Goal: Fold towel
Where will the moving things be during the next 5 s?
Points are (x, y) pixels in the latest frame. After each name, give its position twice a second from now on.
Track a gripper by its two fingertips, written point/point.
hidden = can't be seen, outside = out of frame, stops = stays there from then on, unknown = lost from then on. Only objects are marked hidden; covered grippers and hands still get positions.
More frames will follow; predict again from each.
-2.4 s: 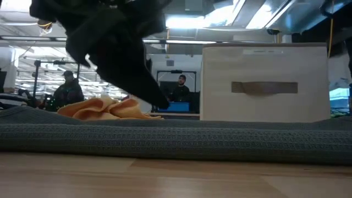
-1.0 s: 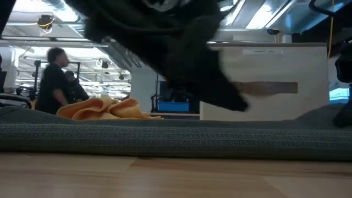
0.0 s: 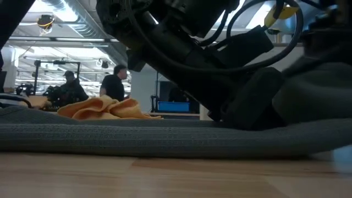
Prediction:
dark gray towel: (184, 133) (184, 131) (184, 127) (183, 123) (179, 121) (172, 117) (165, 113) (158, 117) (150, 121) (147, 123) (143, 126)
robot's left gripper: (276, 138)/(289, 145) (234, 94)/(241, 94) (201, 140)/(204, 146) (215, 118)/(220, 122) (143, 129)/(138, 135) (175, 135)/(175, 141) (113, 85)/(106, 83) (95, 138)/(88, 143) (98, 133)/(91, 138) (89, 121)/(80, 124) (94, 41)/(86, 27)
robot's right gripper: (280, 75)/(280, 76) (267, 72)/(267, 73) (258, 63)/(258, 64) (229, 46)/(229, 48) (227, 43)/(227, 44) (189, 30)/(189, 32) (179, 27)/(180, 29) (144, 34)/(144, 35) (122, 64)/(122, 65) (118, 55)/(127, 74) (117, 45)/(126, 69)

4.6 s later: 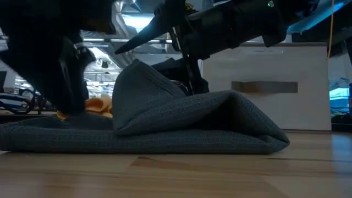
dark gray towel: (147, 123) (142, 127) (142, 127) (131, 130) (130, 132) (154, 133) (204, 135) (254, 137) (304, 134) (331, 131) (332, 131)
robot's left gripper: (81, 110)/(71, 112) (103, 32)/(95, 16) (117, 94)/(111, 93) (87, 141)/(79, 148) (105, 103)/(96, 103) (95, 132)/(91, 138) (119, 85)/(113, 78) (118, 75)/(112, 68) (119, 75)/(113, 68) (110, 86)/(104, 80) (113, 84)/(106, 78)
robot's right gripper: (117, 53)/(127, 76) (115, 41)/(125, 65) (138, 37)/(147, 61) (206, 135)/(202, 133) (189, 101)/(186, 104) (189, 127)/(193, 129) (303, 140)/(287, 134) (228, 109)/(237, 115) (339, 148)/(313, 140) outside outside

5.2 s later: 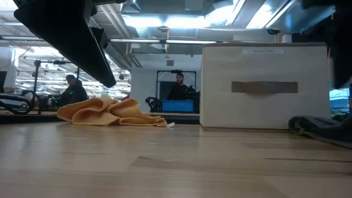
pink towel with white stripes: hidden hidden hidden hidden hidden hidden hidden (73, 77) (82, 64) (105, 70) (111, 89)
robot's left gripper: (113, 84)/(107, 78) (112, 84)/(106, 78) (117, 58)/(108, 46) (31, 55)/(7, 45) outside outside outside outside outside outside (43, 22)/(42, 22)
robot's right gripper: outside/(340, 91) outside outside/(275, 9) (209, 12)/(206, 29) (246, 91)/(222, 95) (238, 83)/(216, 92) (239, 83)/(217, 91) (242, 87)/(219, 93) (249, 90)/(222, 96) (252, 93)/(224, 98) (258, 93)/(229, 100)

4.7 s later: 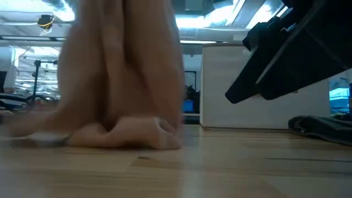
pink towel with white stripes: (118, 77) (106, 93) (102, 97) (104, 92) (106, 84) (109, 76) (139, 76) (146, 77) (156, 84) (169, 92) (180, 103)
robot's left gripper: outside (18, 80)/(10, 76) (64, 27)/(51, 3) (129, 3)/outside (133, 77)/(121, 78) outside outside outside outside outside (103, 19)/(89, 11)
robot's right gripper: (257, 95)/(228, 100) (252, 92)/(226, 100) (253, 92)/(227, 100) (253, 92)/(227, 100) (243, 84)/(221, 94) outside outside outside outside outside outside

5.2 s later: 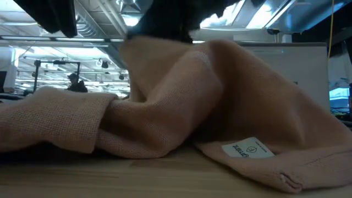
robot's left gripper: (74, 36)/(60, 33) (108, 18)/(97, 12) (111, 80)/(101, 86) (158, 56)/(154, 59) (180, 35)/(181, 36) outside (154, 76)/(139, 91) (172, 68)/(156, 85) (146, 105)/(135, 116) (153, 93)/(149, 94) (157, 104)/(156, 99)
robot's right gripper: (127, 35)/(128, 37) outside/(201, 6) (246, 47)/(240, 50) (233, 112)/(226, 109) (233, 109)/(225, 108) (234, 109)/(226, 109) (230, 108)/(224, 107) (232, 108)/(225, 108) (232, 108)/(225, 108) (236, 110)/(227, 110) (231, 108)/(224, 107)

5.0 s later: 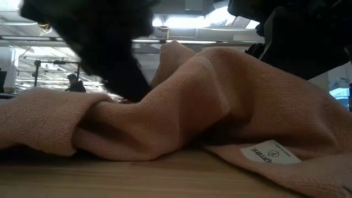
pink towel with white stripes: (184, 114) (184, 114) (184, 113) (180, 109) (171, 98) (164, 91) (162, 91) (162, 92) (162, 93) (159, 86) (151, 80)
robot's left gripper: (157, 104)/(156, 99) (177, 80)/(170, 71) (168, 85)/(159, 74) (161, 78)/(160, 77) outside outside outside outside outside outside outside
robot's right gripper: (231, 108)/(224, 107) (231, 108)/(224, 107) (231, 108)/(224, 107) (233, 104)/(226, 104) outside outside/(218, 6) outside (161, 53)/(172, 51) (153, 67)/(161, 66) outside outside

